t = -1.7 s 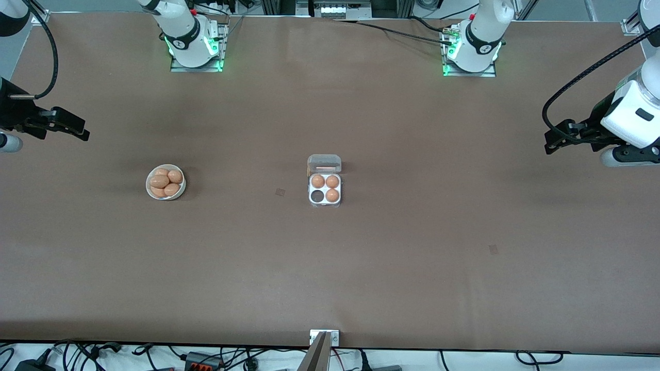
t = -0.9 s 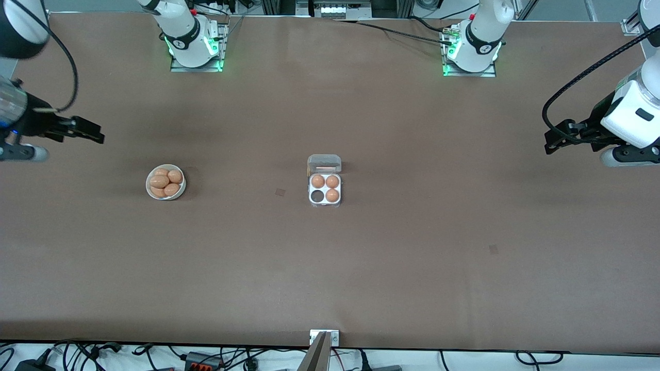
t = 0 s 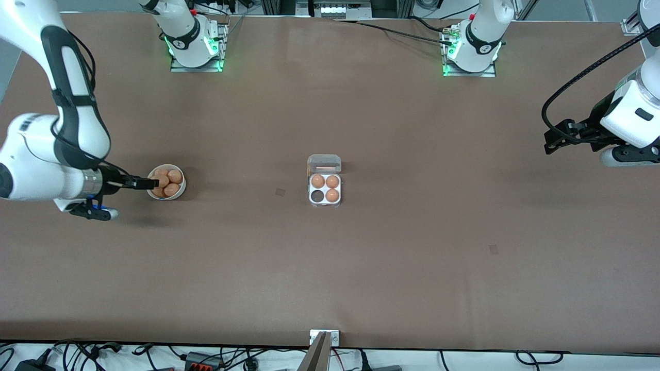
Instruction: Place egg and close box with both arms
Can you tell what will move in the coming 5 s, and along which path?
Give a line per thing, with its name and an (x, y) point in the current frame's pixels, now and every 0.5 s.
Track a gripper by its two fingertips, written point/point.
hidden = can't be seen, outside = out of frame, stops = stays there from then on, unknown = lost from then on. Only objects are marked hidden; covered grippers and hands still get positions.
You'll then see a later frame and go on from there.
brown egg: (159, 180) (159, 180) (159, 180) (159, 180) (154, 183) (174, 188) (234, 190) (275, 189) hidden hidden hidden
robot's right gripper: (131, 178)/(156, 183) (143, 179)/(164, 186) (148, 179)/(165, 185) (153, 180)/(164, 184) (150, 184)/(160, 187) (153, 193)/(166, 193) (227, 194)/(243, 189) (275, 195)/(290, 192) (301, 195)/(315, 194) (307, 193)/(321, 191) (309, 193)/(323, 191)

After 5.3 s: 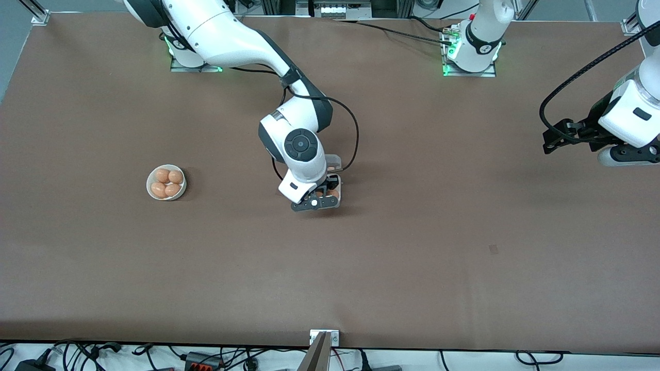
robot's left gripper: (546, 150)/(589, 148) (546, 150)/(589, 148) (546, 150)/(589, 148) (546, 150)/(589, 148) (546, 150)/(589, 148) (546, 150)/(589, 148) (546, 150)/(589, 148) (546, 150)/(589, 148) (546, 150)/(588, 148) (545, 150)/(588, 148) (511, 147)/(552, 149)
robot's right gripper: (309, 193)/(323, 192) (308, 194)/(322, 192) (304, 196)/(327, 193) (280, 200)/(311, 199) (186, 200)/(223, 203) (114, 200)/(152, 206) (40, 186)/(79, 191) (31, 166)/(72, 170) (39, 148)/(79, 152) (40, 145)/(80, 147) (42, 145)/(82, 147)

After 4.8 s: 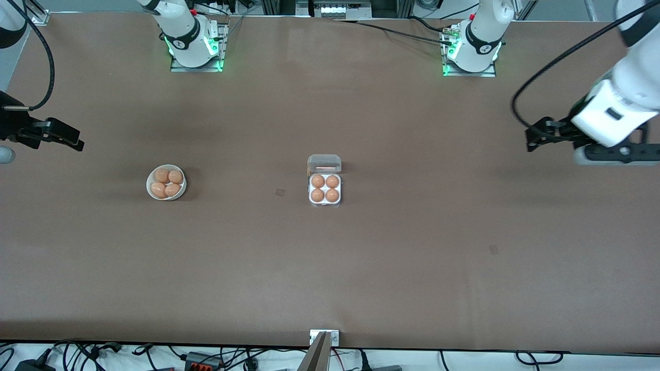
robot's left gripper: (529, 148)/(572, 148) (483, 140)/(523, 145) (529, 153)/(547, 153) (541, 157)/(542, 157) (434, 136)/(434, 136) (345, 134)/(346, 134) (325, 130)/(325, 130) (323, 132)/(323, 132) (325, 141)/(326, 141) (322, 159)/(322, 159) (335, 182)/(335, 182)

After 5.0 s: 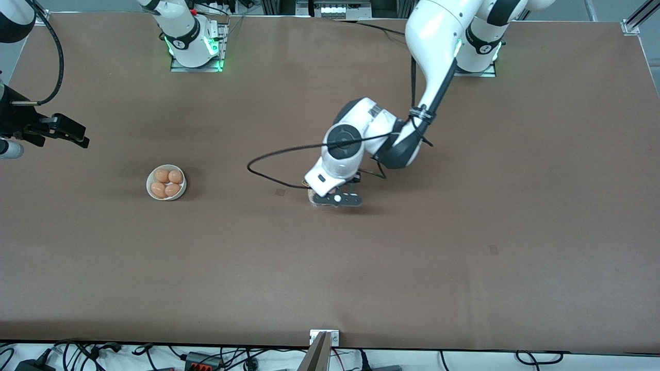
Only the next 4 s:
robot's left gripper: (335, 182)/(335, 182) (383, 207)/(383, 207) (462, 210)/(462, 210) (506, 181)/(511, 182) (519, 158)/(551, 165) (531, 154)/(572, 163) (548, 144)/(590, 149) (534, 131)/(574, 130) (534, 134)/(573, 132)

